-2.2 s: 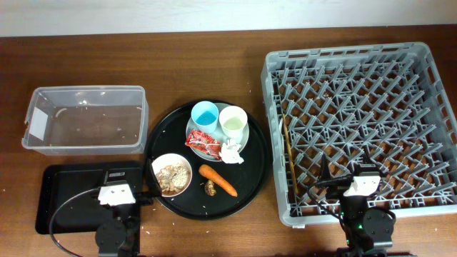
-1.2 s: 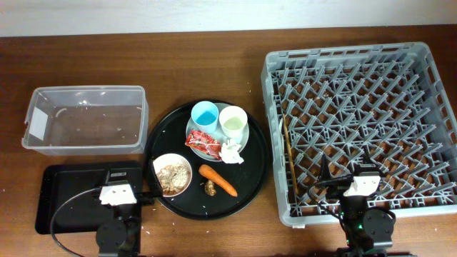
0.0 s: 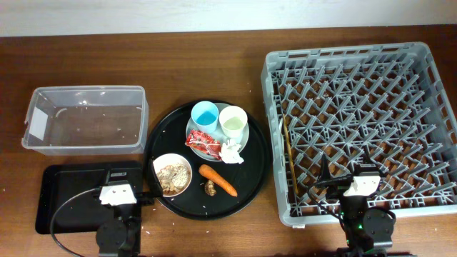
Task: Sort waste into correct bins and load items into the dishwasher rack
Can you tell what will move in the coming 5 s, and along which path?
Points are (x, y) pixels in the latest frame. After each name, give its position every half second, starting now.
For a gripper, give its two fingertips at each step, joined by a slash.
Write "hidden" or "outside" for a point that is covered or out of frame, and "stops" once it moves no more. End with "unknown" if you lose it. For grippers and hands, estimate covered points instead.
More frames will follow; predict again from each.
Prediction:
crumpled white tissue: (231, 152) (231, 152) (231, 152) (231, 152) (231, 152) (231, 152) (231, 152) (232, 154) hidden hidden (77, 133)
robot's left gripper: (111, 165)/(149, 161) (114, 163)/(153, 161) (114, 152)/(159, 161) (167, 145)/(192, 139) (223, 141)/(226, 142) (217, 146)/(227, 148) (222, 150)/(239, 154) (218, 151)/(237, 154) (227, 155)/(227, 155) (116, 112)/(116, 112) (55, 138)/(83, 114)

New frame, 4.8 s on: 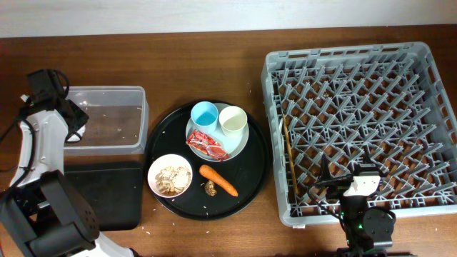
crumpled white tissue: (77, 133) hidden hidden hidden (66, 140) (66, 140) (66, 140) (66, 140) (66, 140) hidden hidden
red snack wrapper: (207, 145) (207, 145) (207, 145) (207, 145) (207, 145) (207, 145) (211, 146) (210, 145) (197, 138) (121, 126) (106, 134)
robot's left gripper: (67, 133)/(75, 126) (98, 140)/(123, 114) (196, 142)/(197, 142) (205, 152)/(216, 150) (198, 150)/(217, 145) (197, 152)/(217, 147) (200, 153)/(213, 149) (206, 152)/(206, 152) (197, 143)/(197, 143) (98, 132)/(98, 132) (97, 137)/(122, 115)

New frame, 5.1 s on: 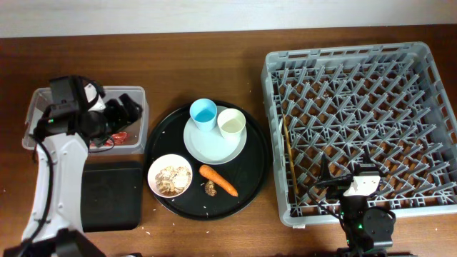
pale pink bowl: (170, 175) (170, 175) (170, 175) (170, 175) (170, 175) (170, 175) (168, 168) (163, 173) (104, 182) (98, 184) (92, 185)
rice and food scraps: (172, 179) (172, 179) (172, 179) (172, 179) (172, 179) (172, 179) (170, 173) (165, 176) (105, 187) (97, 189) (89, 192)
robot's left gripper: (115, 130)/(141, 110) (172, 173)/(172, 173) (180, 174)/(202, 171) (184, 167)/(191, 166) (180, 167)/(190, 163) (183, 166)/(192, 163) (187, 164)/(187, 164) (182, 165)/(182, 165) (127, 168)/(127, 168) (102, 169)/(102, 169) (90, 177)/(90, 177)

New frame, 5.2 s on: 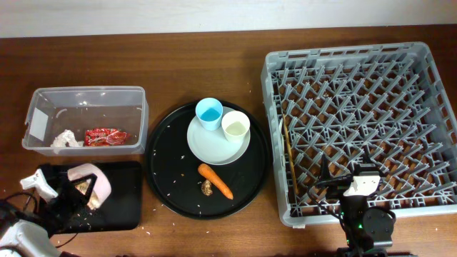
pale pink bowl: (90, 186) (88, 178) (86, 173) (89, 174) (96, 176) (99, 170) (140, 166) (168, 167) stops
rice and food scraps: (86, 193) (91, 199) (95, 203) (94, 202) (93, 201) stops
robot's left gripper: (96, 178)/(96, 178) (86, 172)/(86, 172) (83, 170)/(83, 170) (86, 170)/(86, 170) (88, 171)/(88, 171) (89, 161)/(89, 161) (165, 154)/(165, 154) (183, 166)/(198, 166) (208, 180)/(208, 180) (186, 182)/(189, 183) (196, 177)/(204, 178)

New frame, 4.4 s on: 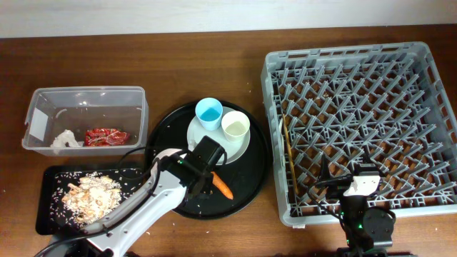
orange carrot: (215, 181) hidden hidden (215, 181) (214, 181) (214, 181) (214, 181) (214, 181) (214, 181) (213, 184) (128, 199)
robot's left gripper: (190, 185)/(192, 185) (193, 167)/(194, 168) (208, 192)/(226, 195) (198, 191)/(213, 193) (199, 193)/(203, 193) (109, 177)/(113, 174) (127, 171)/(150, 158) (234, 172)/(239, 172) (205, 184)/(217, 177) (212, 187)/(217, 184) (101, 179)/(104, 173)

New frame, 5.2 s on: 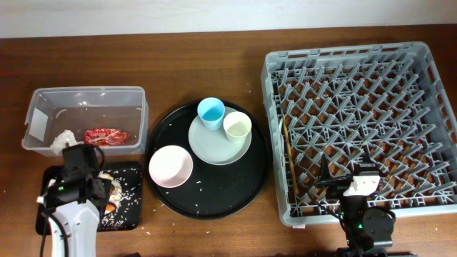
orange carrot: (94, 206) (93, 212) (92, 218) (91, 223) stops
blue cup: (211, 114) (211, 114) (211, 114) (211, 114) (207, 111) (196, 101) (221, 106) (247, 112) (275, 107) (304, 99) (327, 93)
robot's left gripper: (92, 206)/(94, 199) (89, 219)/(91, 208) (133, 158)/(151, 149) (193, 116)/(210, 110) (195, 119)/(206, 116) (176, 104)/(176, 104) (192, 119)/(192, 119) (230, 97)/(230, 97) (246, 106)/(246, 106) (247, 106)/(250, 109) (213, 107)/(222, 110)
robot's right gripper: (325, 155)/(362, 154) (325, 155)/(362, 154) (325, 155)/(363, 154) (325, 155)/(362, 154) (325, 155)/(362, 154) (325, 155)/(362, 154) (309, 174)/(345, 152) (278, 136)/(274, 116) (268, 136)/(260, 112) (264, 122)/(262, 111) (340, 112)/(352, 118)

